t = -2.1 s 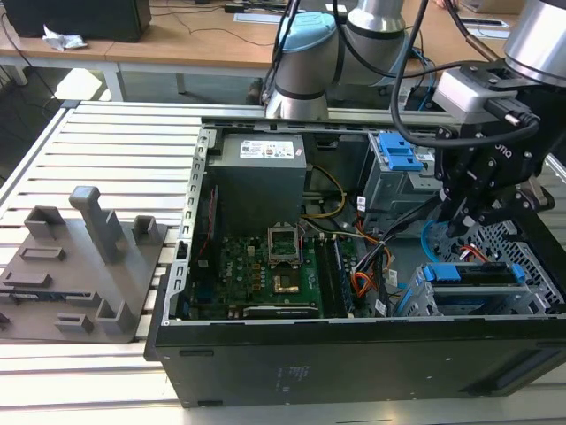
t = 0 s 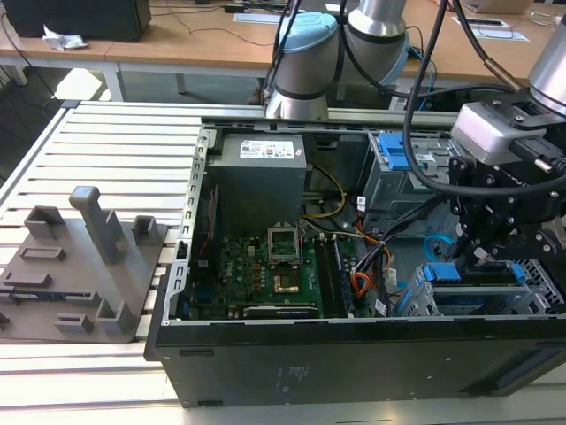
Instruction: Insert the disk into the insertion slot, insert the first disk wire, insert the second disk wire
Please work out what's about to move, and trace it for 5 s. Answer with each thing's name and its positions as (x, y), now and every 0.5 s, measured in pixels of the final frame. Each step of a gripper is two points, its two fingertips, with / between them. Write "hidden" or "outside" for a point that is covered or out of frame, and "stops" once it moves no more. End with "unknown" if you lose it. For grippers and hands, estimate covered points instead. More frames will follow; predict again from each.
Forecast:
blue SATA data cable: (441, 251) (443, 250) (445, 249) (447, 249) (450, 248) (453, 247) stops
gripper: (458, 254)/(462, 259) (461, 257)/(464, 262) (461, 258)/(464, 262) (462, 258)/(465, 263) (466, 258)/(469, 263) (470, 258)/(473, 263) (470, 258)/(473, 263) (469, 256)/(472, 261) (470, 259)/(472, 264) stops

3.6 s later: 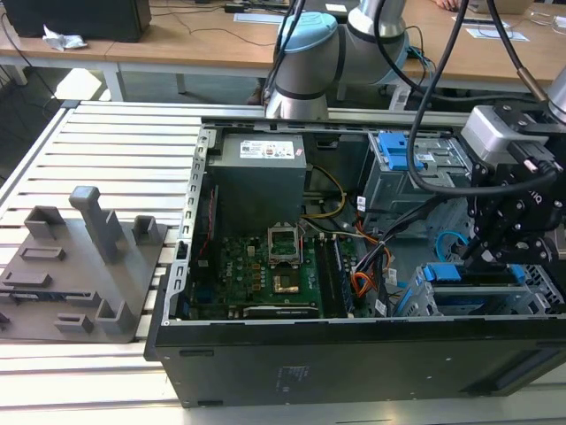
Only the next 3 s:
gripper: (469, 256)/(472, 261) (470, 260)/(472, 265) (469, 262)/(472, 267) (469, 262)/(472, 267) (473, 252)/(479, 263) (491, 236)/(491, 236) (496, 229)/(496, 230)

